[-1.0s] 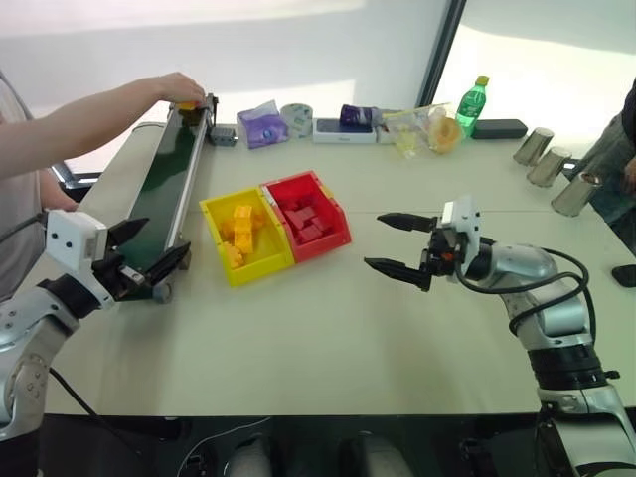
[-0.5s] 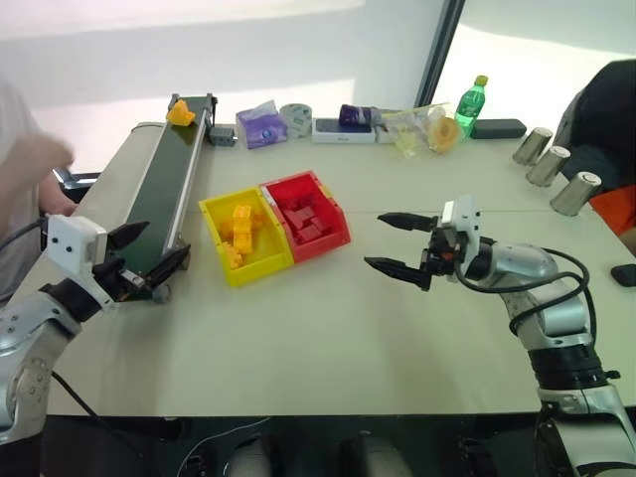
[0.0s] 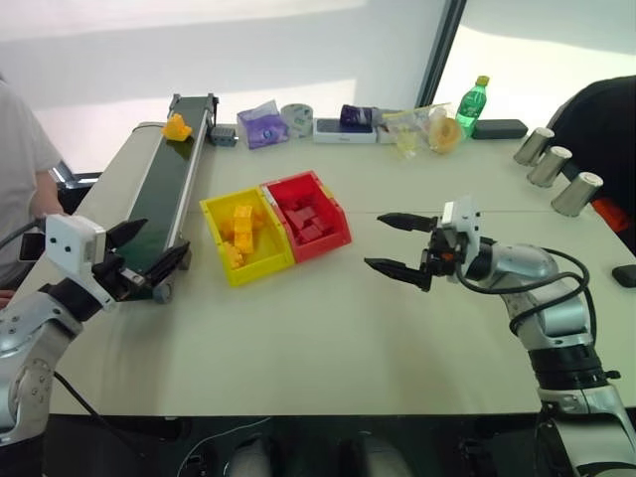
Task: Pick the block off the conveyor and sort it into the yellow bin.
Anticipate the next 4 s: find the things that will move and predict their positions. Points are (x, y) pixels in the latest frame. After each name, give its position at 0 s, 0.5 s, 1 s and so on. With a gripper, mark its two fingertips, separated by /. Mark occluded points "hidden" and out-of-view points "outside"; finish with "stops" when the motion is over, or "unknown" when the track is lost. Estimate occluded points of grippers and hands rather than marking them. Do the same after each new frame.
yellow toy block: (176, 128) (167, 148) (160, 171) (152, 195) (141, 226) (134, 257) (133, 252) (192, 199) (248, 227)
left gripper: (148, 220)/(190, 241) (87, 257)/(143, 263) (80, 263)/(137, 263) (81, 261)/(139, 256) (118, 229)/(169, 225) (115, 249)/(159, 254) (117, 244)/(150, 240) (179, 190)/(217, 188) (238, 179)/(272, 185)

